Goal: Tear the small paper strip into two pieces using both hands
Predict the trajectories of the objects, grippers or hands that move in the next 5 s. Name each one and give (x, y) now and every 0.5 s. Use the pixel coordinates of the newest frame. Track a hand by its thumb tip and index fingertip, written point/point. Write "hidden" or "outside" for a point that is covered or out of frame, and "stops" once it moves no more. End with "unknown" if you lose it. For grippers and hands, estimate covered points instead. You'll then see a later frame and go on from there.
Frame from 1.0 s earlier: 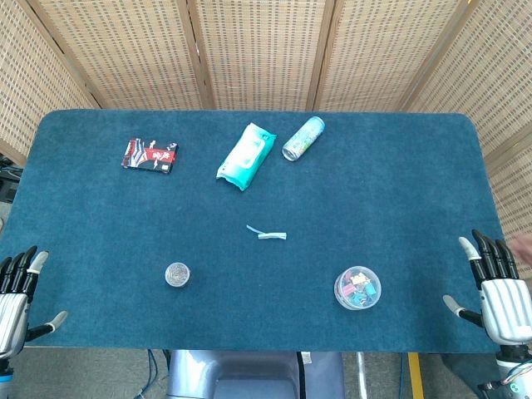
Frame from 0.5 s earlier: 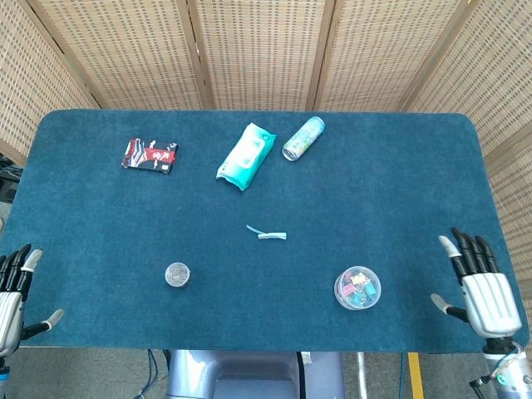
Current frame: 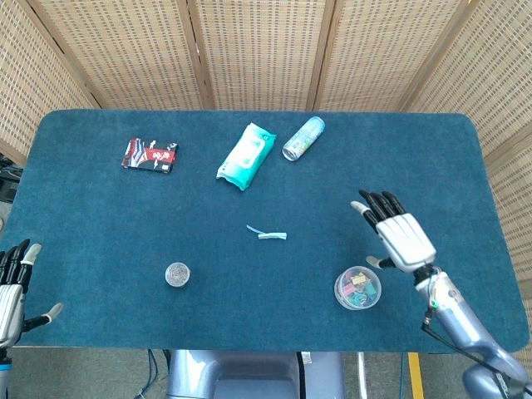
thick light blue paper strip: (272, 236) (272, 236) (272, 236) (272, 236) (272, 236) (273, 238) (264, 236) (259, 233) (256, 230) stops
thin light blue paper slip: (255, 230) (255, 230) (255, 230) (255, 230) (255, 230) (255, 237) (246, 236) (240, 232) (237, 228) stops
left robot hand: (61, 305)/(38, 244) (59, 299)/(36, 239) (57, 297)/(33, 237) (58, 298)/(35, 238) (58, 298)/(36, 238) (61, 298)/(38, 239) (75, 256)/(61, 195) (168, 236)/(172, 193) (218, 234)/(227, 202) (231, 237)/(237, 212) (237, 229)/(239, 218)
right robot hand: (367, 259)/(352, 203) (292, 239)/(281, 211) (270, 241)/(263, 221) (274, 243)/(267, 226) (278, 241)/(271, 230) (279, 239)/(274, 232) (273, 236)/(269, 230) (268, 233)/(264, 227) (264, 230)/(261, 224) stops

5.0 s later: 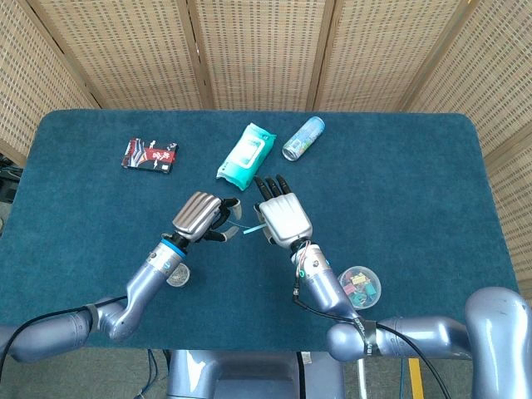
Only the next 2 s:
thick light blue paper strip: (257, 228) (258, 227) (263, 225) (278, 225) (283, 225)
thin light blue paper slip: (239, 225) (238, 225) (228, 218) (181, 212) (173, 205)
left robot hand: (237, 229)/(239, 218) (238, 228)/(239, 222) (226, 222)/(226, 216) (177, 221)/(179, 197) (137, 222)/(135, 174)
right robot hand: (265, 229)/(262, 222) (266, 228)/(263, 222) (271, 226)/(269, 220) (286, 231)/(276, 196) (305, 229)/(292, 177)

